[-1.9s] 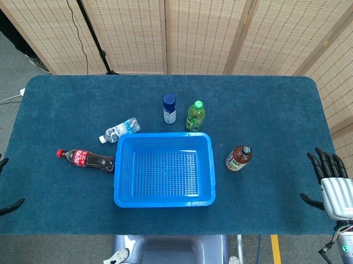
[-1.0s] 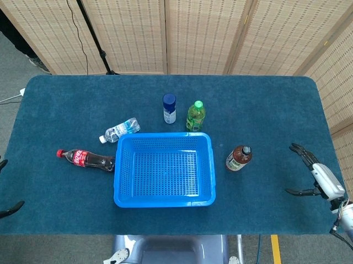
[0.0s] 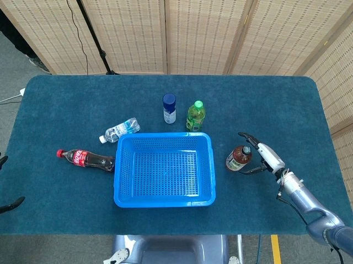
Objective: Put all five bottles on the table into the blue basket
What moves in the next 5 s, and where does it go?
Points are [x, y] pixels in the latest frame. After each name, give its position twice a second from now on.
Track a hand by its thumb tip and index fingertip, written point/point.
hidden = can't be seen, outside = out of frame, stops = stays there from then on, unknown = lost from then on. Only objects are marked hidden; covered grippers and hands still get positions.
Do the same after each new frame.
brown tea bottle: [239, 158] [244, 153] [237, 152] [205, 168] [194, 182] [194, 186] stops
left robot hand: [24, 198]/[7, 157] [22, 198]/[5, 156] [21, 197]/[3, 156] [21, 197]/[3, 156] [22, 197]/[4, 156] [23, 197]/[7, 156] [22, 197]/[5, 156] [21, 197]/[4, 156] [25, 193]/[8, 152] [22, 189]/[4, 150] [20, 188]/[2, 148]
right robot hand: [239, 172]/[239, 134] [242, 163]/[243, 135] [234, 162]/[234, 137] [203, 181]/[198, 156] [193, 194]/[185, 171] [199, 199]/[186, 168] [209, 184]/[199, 138] [233, 142]/[236, 97] [219, 128]/[223, 90] [196, 127]/[201, 92] [187, 124]/[190, 96]

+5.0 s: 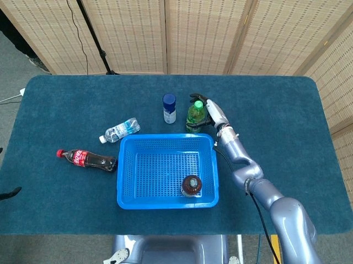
green tea bottle: [195, 117] [199, 117] [202, 118] [207, 138] [197, 158] [198, 165] [193, 166] stops
left robot hand: [20, 188]/[2, 148] [22, 188]/[4, 148] [24, 190]/[7, 150] [25, 190]/[9, 150] [25, 190]/[9, 150] [26, 190]/[10, 150] [25, 190]/[8, 150] [28, 189]/[12, 149] [26, 188]/[9, 148] [25, 185]/[8, 146] [25, 184]/[8, 146]
right robot hand: [187, 124]/[190, 96] [189, 118]/[194, 103] [192, 122]/[196, 106] [197, 147]/[199, 127] [188, 169]/[184, 148] [195, 173]/[182, 141] [202, 162]/[193, 119] [212, 137]/[213, 94] [199, 120]/[202, 82] [179, 116]/[183, 81] [166, 115]/[168, 90]

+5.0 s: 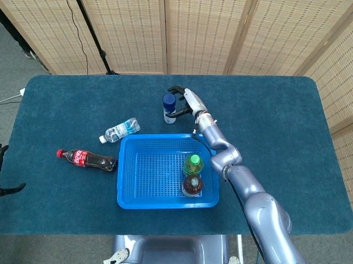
blue and white bottle: [169, 108] [171, 107] [171, 111] [173, 131] [181, 149] [177, 158] [163, 172] [158, 183] [158, 186] stops
left robot hand: [25, 184]/[8, 146] [26, 185]/[8, 146] [27, 185]/[10, 147] [28, 187]/[12, 148] [28, 188]/[12, 149] [28, 189]/[12, 149] [29, 188]/[13, 148] [41, 183]/[33, 143] [66, 179]/[71, 141] [84, 179]/[94, 144] [90, 176]/[98, 149]
right robot hand: [166, 115]/[168, 90] [167, 109]/[172, 89] [167, 111]/[172, 93] [170, 135]/[171, 114] [179, 155]/[178, 135] [183, 161]/[175, 134] [190, 157]/[177, 121] [231, 152]/[224, 110] [273, 164]/[276, 121] [290, 175]/[301, 134] [292, 178]/[306, 136]

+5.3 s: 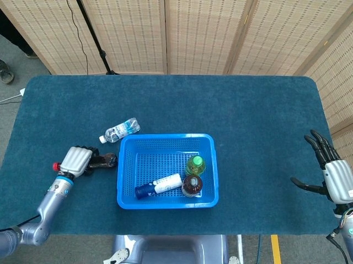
Coca-Cola bottle: [87, 163] [78, 153] [99, 147] [148, 149] [163, 153] [169, 160] [170, 164] stops
clear water bottle: [121, 130] [121, 130] [121, 130] [121, 130] [121, 130] [121, 130] [121, 130] [121, 130] [121, 130] [122, 131] [114, 122]
left robot hand: [92, 172]/[98, 152] [83, 163]/[87, 141] [106, 157]/[110, 134] [152, 160]/[159, 137] [164, 161]/[172, 135] [154, 156]/[162, 123] [127, 144]/[130, 109] [119, 147]/[121, 113] [121, 146]/[125, 114] [121, 143]/[126, 118] [117, 132]/[116, 108]
right robot hand: [291, 179]/[304, 136] [288, 180]/[301, 138] [286, 182]/[297, 140] [286, 181]/[296, 139] [284, 182]/[294, 140] [283, 183]/[292, 141] stops

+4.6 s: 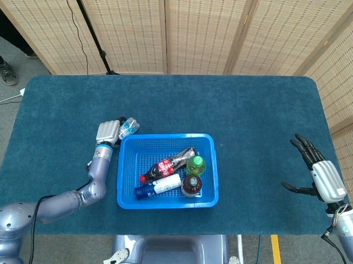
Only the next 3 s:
clear water bottle: [122, 131] [113, 120] [137, 136] [150, 149] [157, 155] [154, 153] [154, 153]
left robot hand: [121, 143]/[126, 119] [116, 130]/[114, 106] [137, 147]/[145, 120] [147, 161]/[159, 135] [150, 165]/[163, 139] [122, 161]/[128, 130] [88, 162]/[87, 126]

